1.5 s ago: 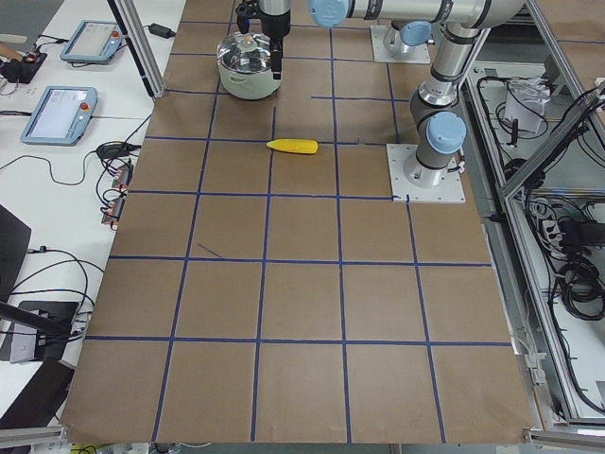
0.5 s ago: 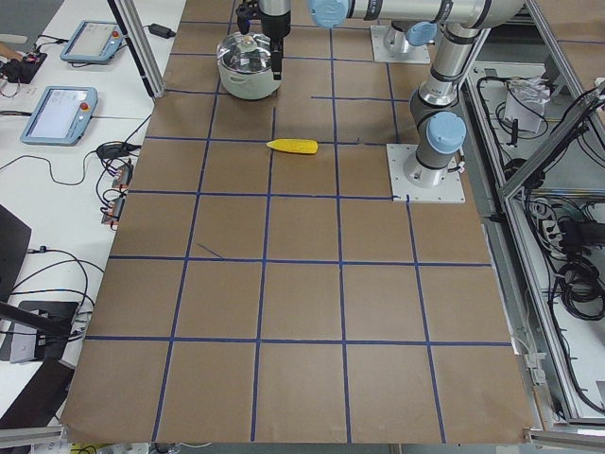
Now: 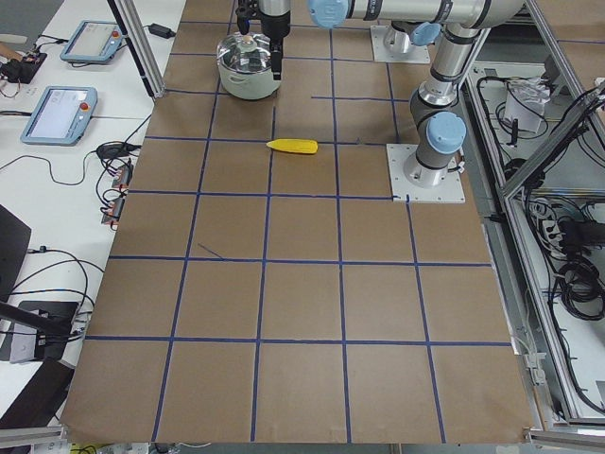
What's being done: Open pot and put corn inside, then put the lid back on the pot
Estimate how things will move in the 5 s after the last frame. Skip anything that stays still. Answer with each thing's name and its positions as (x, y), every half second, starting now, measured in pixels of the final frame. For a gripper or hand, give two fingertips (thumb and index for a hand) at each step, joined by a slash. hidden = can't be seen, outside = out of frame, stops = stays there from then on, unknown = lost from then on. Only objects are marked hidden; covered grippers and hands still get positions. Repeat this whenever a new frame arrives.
robot's left gripper: (278, 80)/(278, 60) (277, 80)/(278, 60) (278, 80)/(278, 60) (278, 80)/(278, 60) (278, 80)/(278, 60) (278, 80)/(278, 60) (277, 80)/(278, 60) (278, 80)/(278, 60) (286, 92)/(287, 72) (294, 123)/(295, 104) (296, 147)/(298, 128)
robot's right gripper: (243, 30)/(246, 16) (239, 44)/(242, 30) (241, 45)/(244, 31) (243, 46)/(246, 32) (244, 49)/(247, 34) (245, 49)/(247, 39) (245, 46)/(246, 38) (244, 37)/(246, 30) (250, 13)/(252, 5) outside outside

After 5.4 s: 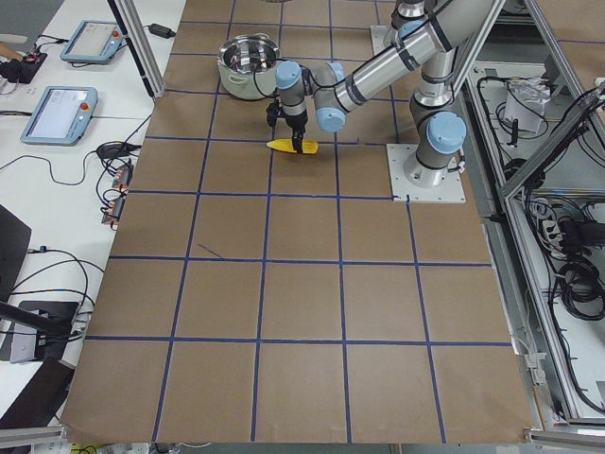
yellow corn cob: (293, 146) (290, 144) (287, 142) (282, 131) (270, 90) (259, 60) (249, 51) (243, 50) (243, 58) (245, 62) (247, 66)
human hand: (23, 57)/(22, 61) (23, 51)/(26, 54) (23, 45)/(29, 46) (23, 41)/(32, 41) (25, 44)/(34, 44) (27, 45)/(36, 44) (30, 42)/(39, 39) stops
robot's left gripper: (301, 153)/(303, 134) (298, 156)/(300, 139) (297, 154)/(298, 145) (286, 145)/(287, 137) (271, 102)/(272, 94) (262, 59)/(262, 54) (250, 49)/(250, 44) (248, 57)/(248, 52) (247, 67)/(247, 62) (246, 64)/(246, 48) (240, 60)/(241, 43)

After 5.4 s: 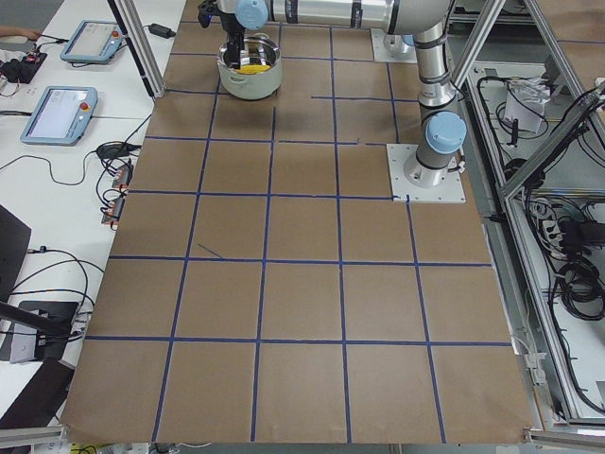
glass pot lid: hidden (256, 26) (253, 33) (247, 44) (246, 48) stops
robot's left gripper: (238, 69)/(242, 51) (264, 73)/(268, 55) (269, 73)/(273, 55) stops
robot's right gripper: outside (260, 8)/(261, 1) (247, 30)/(247, 23) (245, 42)/(245, 34) (244, 45)/(244, 37) stops

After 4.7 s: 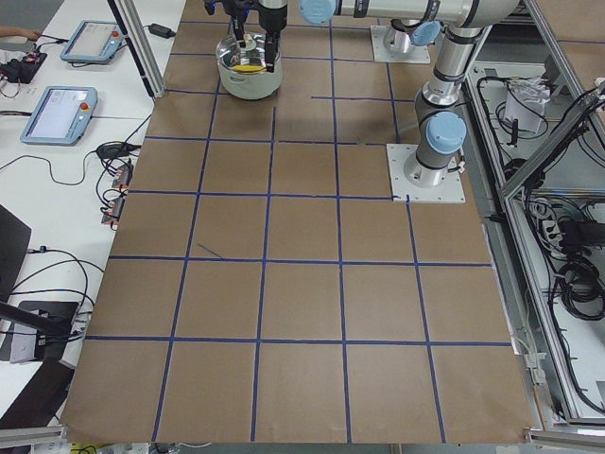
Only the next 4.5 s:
robot's right gripper: (245, 47)/(245, 39) (245, 47)/(245, 39) (246, 47)/(246, 39) (246, 47)/(246, 39) (246, 47)/(246, 39) (244, 46)/(244, 35) (241, 31)/(242, 16) outside outside outside

